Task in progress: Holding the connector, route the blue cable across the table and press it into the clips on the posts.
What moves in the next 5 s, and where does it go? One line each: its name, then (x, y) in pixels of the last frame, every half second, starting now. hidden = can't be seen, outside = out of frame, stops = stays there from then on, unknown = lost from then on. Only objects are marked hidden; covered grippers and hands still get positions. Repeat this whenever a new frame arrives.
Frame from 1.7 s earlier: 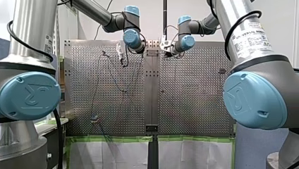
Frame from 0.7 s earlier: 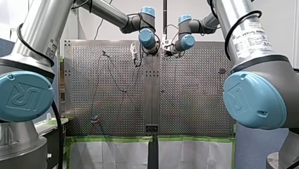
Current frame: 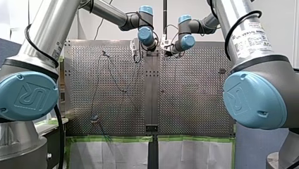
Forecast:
robot's left gripper: (153, 46) (156, 52) (156, 54) (154, 54) (153, 53) (153, 58) (152, 65) (153, 77) (154, 89) (155, 90) (157, 91)
robot's right gripper: (166, 53) (166, 53) (166, 53) (166, 53) (166, 53) (165, 58) (167, 67) (168, 73) (170, 80) (172, 88) (176, 93)

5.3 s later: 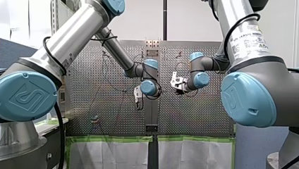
robot's left gripper: (158, 91) (158, 91) (155, 91) (153, 89) (154, 90) (155, 92) (159, 86) (172, 79) (178, 83) (178, 89) (176, 94)
robot's right gripper: (177, 91) (179, 93) (181, 92) (181, 89) (183, 88) (185, 88) (191, 89) stops

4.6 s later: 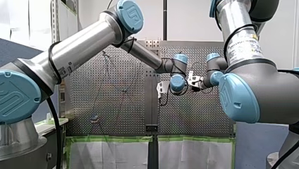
blue cable: (127, 88) (127, 88) (127, 88) (127, 88) (128, 87) (128, 86) (129, 85) (129, 84) (130, 83) stops
robot's left gripper: (178, 89) (177, 94) (179, 86) (177, 89) (175, 89) (178, 88) (176, 85) (174, 76) (175, 70) (174, 64) (176, 60)
robot's right gripper: (192, 88) (192, 88) (192, 88) (192, 87) (190, 85) (190, 85) (189, 79) (189, 71) (189, 62) (189, 57) (189, 52)

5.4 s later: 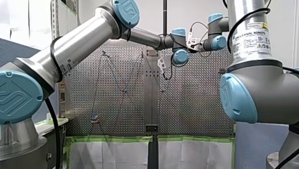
robot's left gripper: (175, 59) (178, 65) (174, 63) (172, 58) (171, 57) (172, 59) (171, 63) (174, 63) (174, 57) (171, 49) (172, 39)

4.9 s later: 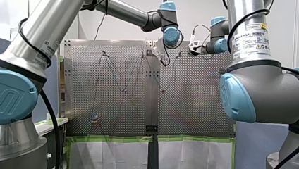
robot's left gripper: (172, 41) (165, 33) (156, 24) (146, 21) (154, 40) (154, 56) (146, 64) (145, 69) (144, 73) (137, 84) (130, 98)

